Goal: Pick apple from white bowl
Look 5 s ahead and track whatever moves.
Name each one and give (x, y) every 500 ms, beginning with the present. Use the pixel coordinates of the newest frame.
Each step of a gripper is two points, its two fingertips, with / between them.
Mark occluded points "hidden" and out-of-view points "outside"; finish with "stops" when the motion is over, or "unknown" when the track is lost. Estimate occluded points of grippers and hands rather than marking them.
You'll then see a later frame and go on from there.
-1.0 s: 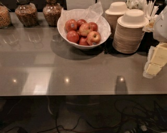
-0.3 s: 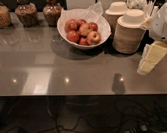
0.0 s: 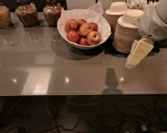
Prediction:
robot gripper with yellow fingers: (129, 67)/(133, 23) (111, 55)/(120, 17) (97, 43)/(111, 14) (97, 43)/(111, 14) (94, 42)/(109, 15) (91, 41)/(106, 17) (88, 38)/(103, 18) (87, 41)/(100, 23) (87, 43)/(100, 26) (87, 43)/(99, 29) (88, 43)/(98, 30)

